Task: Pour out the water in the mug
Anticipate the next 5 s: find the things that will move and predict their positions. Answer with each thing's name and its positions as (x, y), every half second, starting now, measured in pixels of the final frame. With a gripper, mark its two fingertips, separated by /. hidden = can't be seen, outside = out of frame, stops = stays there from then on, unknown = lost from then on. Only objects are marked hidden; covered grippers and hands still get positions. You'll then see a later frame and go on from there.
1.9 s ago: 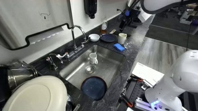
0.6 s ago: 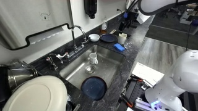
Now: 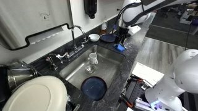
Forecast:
gripper: (122, 43)/(117, 46) (120, 51)/(116, 56) (118, 51)/(115, 56) (112, 55)/(110, 61) (104, 54)/(102, 60) (104, 54)/(102, 60) (98, 51)/(94, 56) stops

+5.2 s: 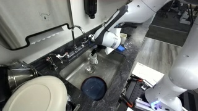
white mug: (93, 59) (93, 59) (93, 59) (93, 59) (93, 59) (93, 59) (94, 58) (96, 57) (101, 55) (102, 55) (103, 56)
gripper: (98, 51)/(93, 55) (103, 53)/(97, 57) (101, 57)/(95, 61) (100, 59)/(94, 62) (98, 60)/(91, 63) (98, 59)/(94, 62) (96, 61)/(95, 62) (98, 59)/(97, 60) (105, 56)/(104, 57) (106, 55)/(105, 57) (104, 53)/(104, 54)

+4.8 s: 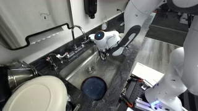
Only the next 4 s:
white mug: (103, 55) (103, 57) (103, 60) stops
long metal utensil: (76, 108) (76, 108) (76, 108) (77, 108) (78, 102) (79, 100) stops
gripper: (105, 54)/(105, 55) (101, 51)/(101, 53) (100, 49)/(100, 50) (101, 47)/(101, 49) (100, 46)/(101, 47) (102, 48)/(102, 49) (103, 51)/(103, 52) (104, 52)/(103, 55) (101, 48)/(95, 51)

